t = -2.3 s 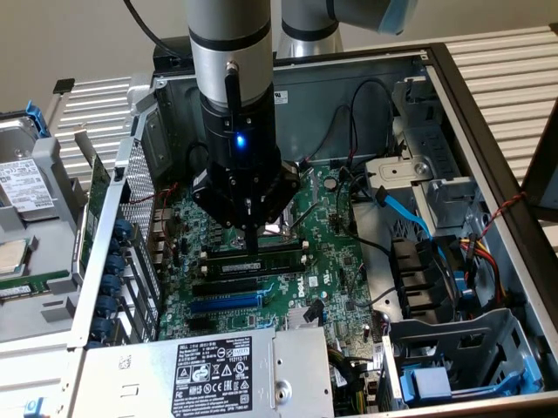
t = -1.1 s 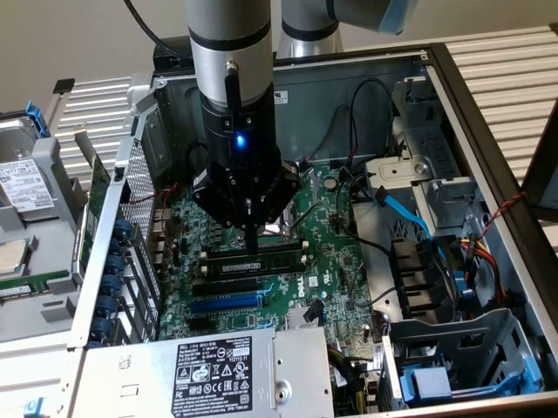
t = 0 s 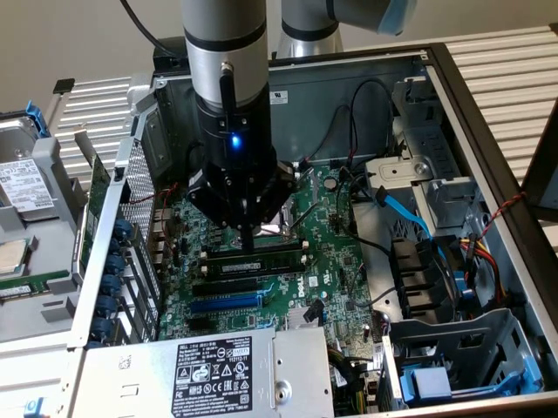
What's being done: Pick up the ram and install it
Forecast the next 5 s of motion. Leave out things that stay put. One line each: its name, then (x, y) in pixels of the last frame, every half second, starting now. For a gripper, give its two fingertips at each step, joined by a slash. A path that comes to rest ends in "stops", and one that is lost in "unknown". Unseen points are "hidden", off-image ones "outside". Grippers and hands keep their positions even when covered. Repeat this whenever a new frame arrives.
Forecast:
black robot gripper: (245, 253)/(250, 253) (236, 254)/(241, 254) (230, 256)/(236, 255) (228, 258)/(234, 257) (226, 260)/(233, 259) (225, 262)/(231, 261) (226, 264)/(231, 263) (225, 264)/(231, 263) (224, 260)/(230, 259) (228, 252)/(234, 251) (233, 245)/(239, 244)

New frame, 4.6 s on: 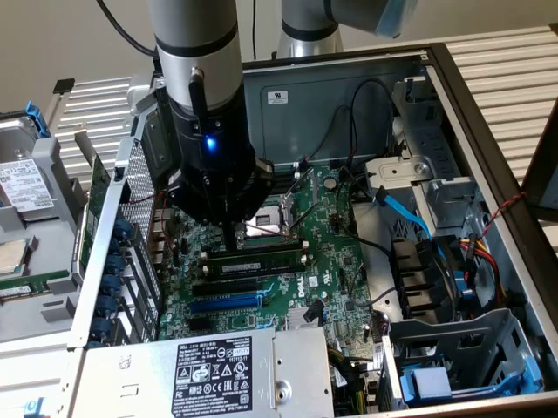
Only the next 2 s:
black robot gripper: (228, 251)/(235, 250) (235, 244)/(241, 243) (247, 239)/(253, 239) (254, 236)/(260, 235) (260, 233)/(266, 233)

